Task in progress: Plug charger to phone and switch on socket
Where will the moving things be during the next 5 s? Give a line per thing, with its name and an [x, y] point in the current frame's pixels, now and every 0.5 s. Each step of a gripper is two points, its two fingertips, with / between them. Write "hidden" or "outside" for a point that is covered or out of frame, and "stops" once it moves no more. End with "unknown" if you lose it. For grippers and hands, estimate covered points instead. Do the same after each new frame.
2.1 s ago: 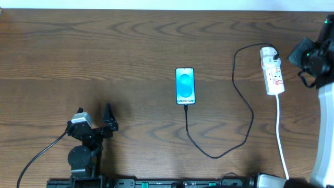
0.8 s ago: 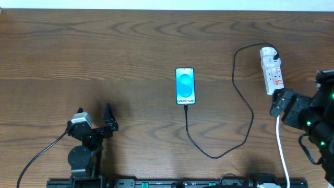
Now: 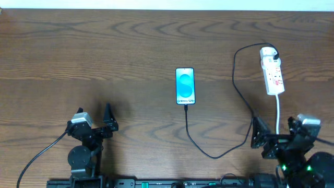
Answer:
robot's right gripper: [255, 117]/[287, 118] [249, 123]/[281, 122] [243, 119]/[273, 117] [238, 114]/[265, 111] [234, 113]/[260, 110] [233, 113]/[259, 110] [233, 113]/[259, 110] [233, 113]/[259, 110] [233, 113]/[259, 110] [233, 113]/[259, 109] [235, 110]/[262, 106]

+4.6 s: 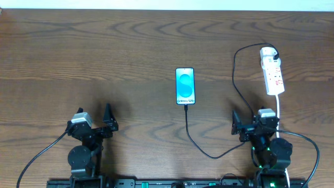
robot's right gripper: [234, 111]/[260, 107] [238, 108]/[266, 104] [243, 107]/[272, 105] stops

